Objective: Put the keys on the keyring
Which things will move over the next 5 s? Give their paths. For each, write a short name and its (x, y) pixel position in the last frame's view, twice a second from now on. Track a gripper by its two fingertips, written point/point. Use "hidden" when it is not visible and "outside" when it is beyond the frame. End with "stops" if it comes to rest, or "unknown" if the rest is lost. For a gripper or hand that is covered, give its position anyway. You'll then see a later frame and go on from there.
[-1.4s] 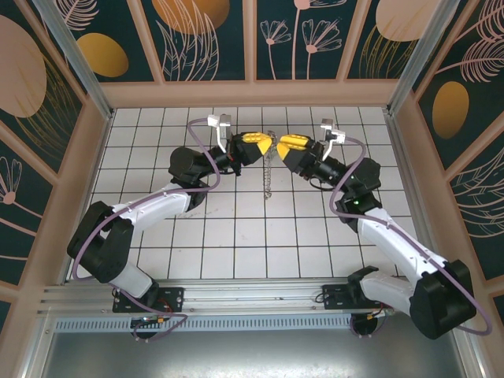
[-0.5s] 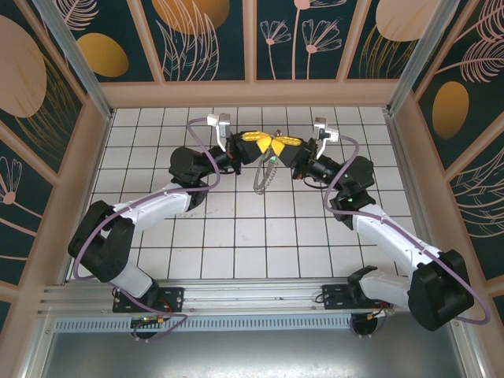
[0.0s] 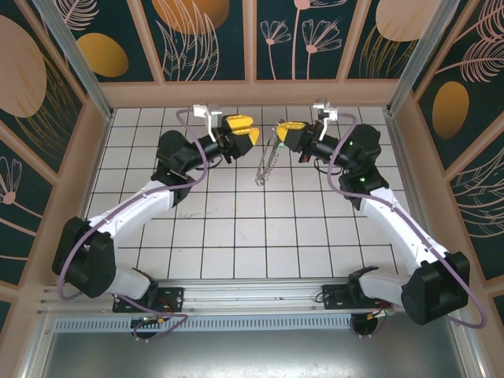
large metal keyring with small rings: (269, 154) (265, 154) (261, 154) (260, 156) (262, 155) (261, 154) (262, 152) (258, 149) stops
green-headed key: (280, 147) (278, 146) (275, 145) (272, 144) (273, 143) (273, 143) (270, 139) (264, 138) stops
robot's left gripper: (252, 121)/(258, 130) (256, 113)/(261, 124) (255, 119)/(257, 127) (258, 121)/(259, 128) (261, 121)/(262, 127) (264, 123)/(264, 126) (265, 127)/(265, 127) (257, 125)/(257, 125) (260, 126)/(260, 126) (260, 125)/(260, 125) (259, 122)/(259, 122)
robot's right gripper: (279, 128)/(279, 128) (270, 128)/(270, 128) (268, 129)/(268, 129) (268, 128)/(268, 128) (267, 127)/(267, 127) (267, 127)/(267, 127) (269, 130)/(271, 123) (280, 145)/(284, 138) (267, 145)/(271, 138) (267, 138)/(268, 138) (265, 149)/(267, 146)

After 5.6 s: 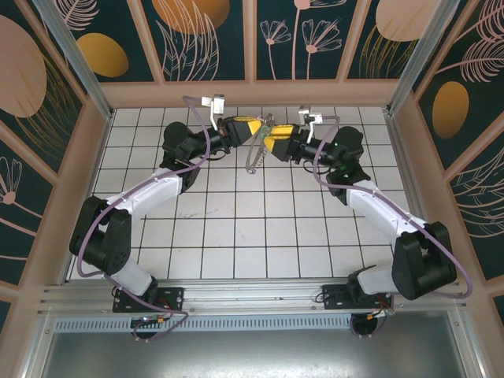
robot's right gripper: (266, 139)/(270, 131) (262, 136)/(262, 135) (263, 144)/(263, 144) (261, 156)/(264, 150) (272, 133)/(275, 128) (266, 115)/(267, 114) (260, 118)/(262, 117) (260, 118)/(261, 117) (258, 120)/(259, 119) stops

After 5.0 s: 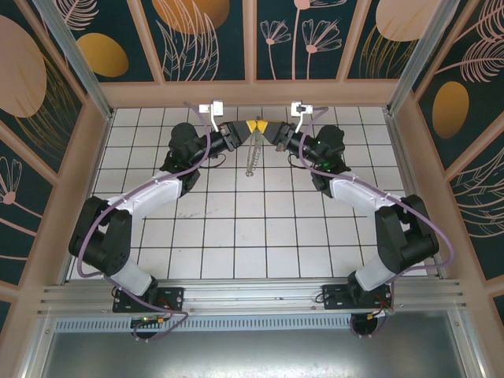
green-headed key: (261, 139) (267, 135) (266, 141) (265, 138) (264, 135) (263, 136) (262, 138) (262, 138) (262, 135) (263, 133) (261, 129)
robot's left gripper: (253, 123)/(254, 123) (239, 115)/(246, 116) (247, 102)/(253, 106) (249, 115)/(252, 118) (251, 117)/(253, 120) (252, 117)/(254, 120) stops
robot's right gripper: (259, 122)/(259, 122) (266, 119)/(266, 119) (263, 122)/(263, 122) (262, 122)/(262, 122) (262, 121)/(262, 121) (263, 119)/(263, 119) (262, 119)/(262, 119) (261, 120)/(261, 120) (261, 119)/(262, 118) (273, 127)/(275, 125) (259, 132)/(262, 128)

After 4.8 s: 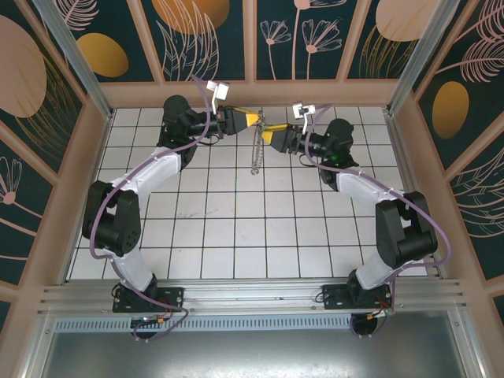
large metal keyring with small rings: (257, 143) (254, 146) (251, 145) (250, 140) (249, 137) stops
robot's left gripper: (256, 117)/(256, 117) (256, 119)/(256, 119) (255, 116)/(255, 116) (254, 114)/(254, 114) (250, 108)/(250, 108) stops
robot's right gripper: (264, 133)/(266, 130) (256, 132)/(257, 130) (255, 134)/(255, 134) (248, 136)/(248, 134) (269, 134)/(273, 131) (263, 107)/(265, 108) (255, 107)/(256, 108) (253, 109)/(254, 109) (254, 114)/(255, 114) (255, 112)/(257, 113) (253, 108)/(254, 109)

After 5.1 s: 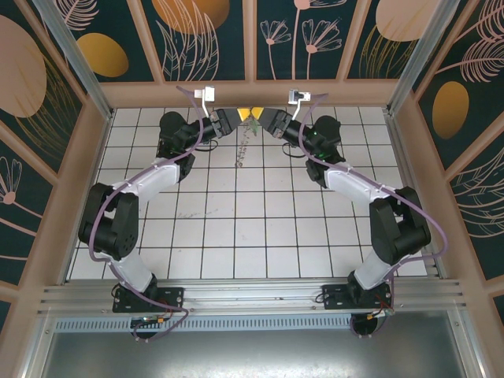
large metal keyring with small rings: (245, 139) (252, 144) (251, 146) (250, 148) (248, 148) (252, 149) (257, 148) stops
green-headed key: (254, 128) (257, 135) (257, 137) (257, 138) (257, 137) (257, 139) (263, 138) stops
robot's left gripper: (248, 111)/(248, 111) (250, 116)/(250, 116) (252, 120)/(252, 120) (253, 120)/(253, 120) (254, 118)/(254, 118) (256, 119)/(256, 119) (257, 117)/(257, 117) stops
robot's right gripper: (254, 109)/(255, 110) (275, 109)/(277, 108) (260, 116)/(262, 116) (258, 118)/(260, 118) (259, 122)/(260, 122) (259, 122)/(261, 121) (263, 121)/(263, 120) (265, 120)/(266, 119) (265, 120)/(265, 120) (270, 120)/(270, 119) (265, 121)/(266, 120)

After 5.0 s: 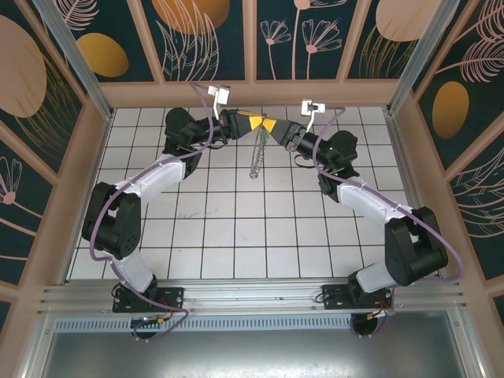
large metal keyring with small rings: (258, 148) (254, 149) (262, 145) (261, 145) (250, 150) (245, 152) (246, 151) (248, 151) (254, 152) (255, 147) (259, 141)
robot's left gripper: (260, 119)/(260, 119) (260, 118)/(260, 118) (255, 99)/(257, 106) (254, 104)/(257, 109) (254, 110)/(256, 115) (254, 119)/(255, 122) (255, 123)/(256, 125) (256, 122)/(256, 123) (258, 123)/(258, 123) (257, 117)/(257, 117) (256, 115)/(256, 115)

